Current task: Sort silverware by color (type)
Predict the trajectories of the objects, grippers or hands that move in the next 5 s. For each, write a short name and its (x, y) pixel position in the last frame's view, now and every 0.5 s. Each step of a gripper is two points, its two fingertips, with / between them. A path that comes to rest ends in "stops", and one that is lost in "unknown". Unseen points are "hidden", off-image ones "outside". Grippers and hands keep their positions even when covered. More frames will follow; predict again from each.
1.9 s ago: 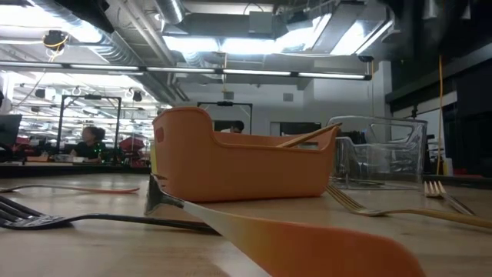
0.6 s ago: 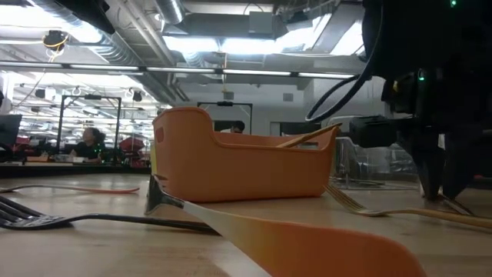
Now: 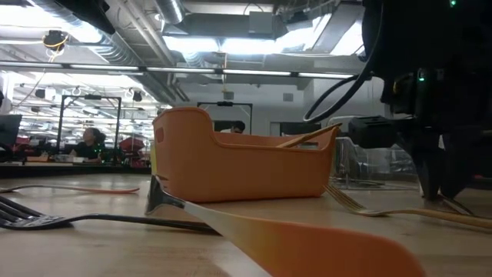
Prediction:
fork with tan handle: (449, 199) (450, 199) (452, 186) hidden hidden hidden hidden hidden (313, 13) (271, 57) (260, 103)
robot's right gripper: (422, 202)/(436, 202) (432, 202)/(433, 202) (438, 188)/(439, 188) (419, 134)/(419, 134) (359, 41)/(359, 41) outside outside outside (277, 11)/(277, 11) (239, 49)/(239, 49) (235, 97)/(235, 97)

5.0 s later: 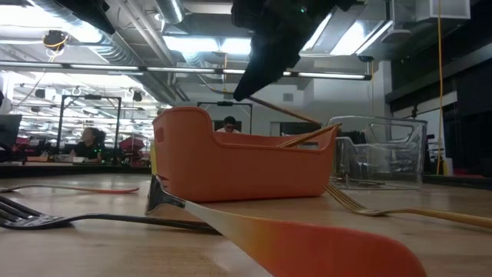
fork with tan handle: (260, 102) (261, 115) (254, 132) (255, 142) hidden hidden hidden hidden hidden hidden hidden
robot's left gripper: (114, 33)/(110, 30) (114, 33)/(110, 30) (114, 32)/(110, 30) (113, 33)/(110, 30) (113, 33)/(110, 30) (113, 33)/(110, 30) (113, 33)/(110, 29) (108, 29)/(105, 23) (109, 30)/(106, 25) (114, 41)/(110, 36) (110, 56)/(106, 51)
robot's right gripper: (236, 95)/(236, 95) (235, 111)/(235, 111) (228, 129)/(228, 129) (225, 148)/(225, 148) (225, 149)/(225, 149) (225, 148)/(225, 149) (217, 136)/(218, 138) (189, 44)/(192, 51) outside outside outside

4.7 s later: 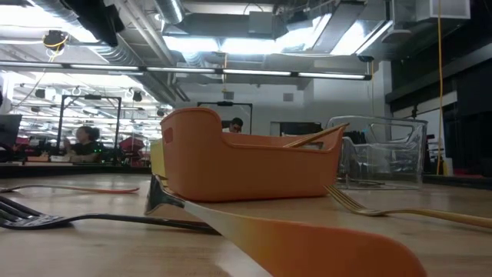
fork with red-orange gradient handle: (66, 189) (66, 189) (66, 189) (66, 189) (66, 189) (66, 189) (64, 189) (58, 186) (31, 169) (36, 101) (124, 13)
robot's left gripper: (115, 45)/(111, 39) (102, 67)/(96, 61) (79, 106)/(70, 103) (80, 146)/(70, 146) (69, 167)/(59, 169) (55, 188)/(45, 191) (53, 190)/(45, 192) (48, 192)/(47, 192) (15, 174)/(14, 174) (47, 60)/(46, 60) outside
robot's right gripper: outside outside outside outside outside outside/(411, 9) (398, 12)/(391, 25) (397, 18)/(390, 31) stops

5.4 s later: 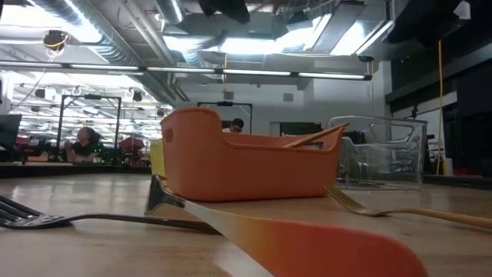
fork with red-orange gradient handle: (204, 40) (222, 85) (231, 122) (233, 138) hidden hidden hidden hidden hidden hidden hidden
robot's left gripper: (244, 18)/(244, 18) (240, 72)/(240, 72) (221, 128)/(221, 128) (213, 148)/(213, 148) (210, 153)/(210, 153) (211, 152)/(211, 153) (213, 151)/(212, 152) (223, 141)/(223, 142) (252, 101)/(253, 100) (280, 27)/(281, 24) outside

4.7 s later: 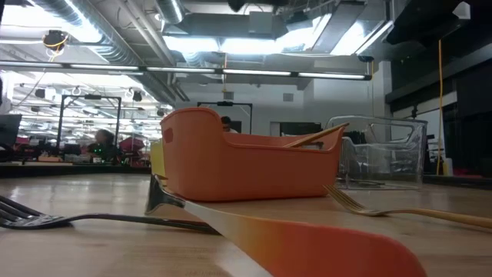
robot's left gripper: (283, 3)/outside outside outside outside (258, 15)/(250, 3) (226, 127)/(216, 127) (182, 176)/(169, 179) (178, 195)/(165, 199) (167, 208)/(153, 213) (168, 207)/(154, 213) (163, 209)/(162, 210)

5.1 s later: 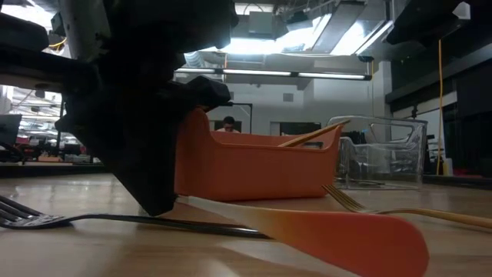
fork with red-orange gradient handle: (291, 225) (338, 75) (307, 11) (287, 50) (266, 90) (254, 114) hidden hidden hidden hidden hidden
robot's left gripper: (163, 209)/(162, 210) (217, 138)/(217, 138) (290, 25)/(290, 25) (262, 14)/(262, 14) (235, 63)/(235, 63) (222, 134)/(222, 134) (224, 145)/(224, 145) (220, 146)/(220, 146) (202, 161)/(202, 161) stops

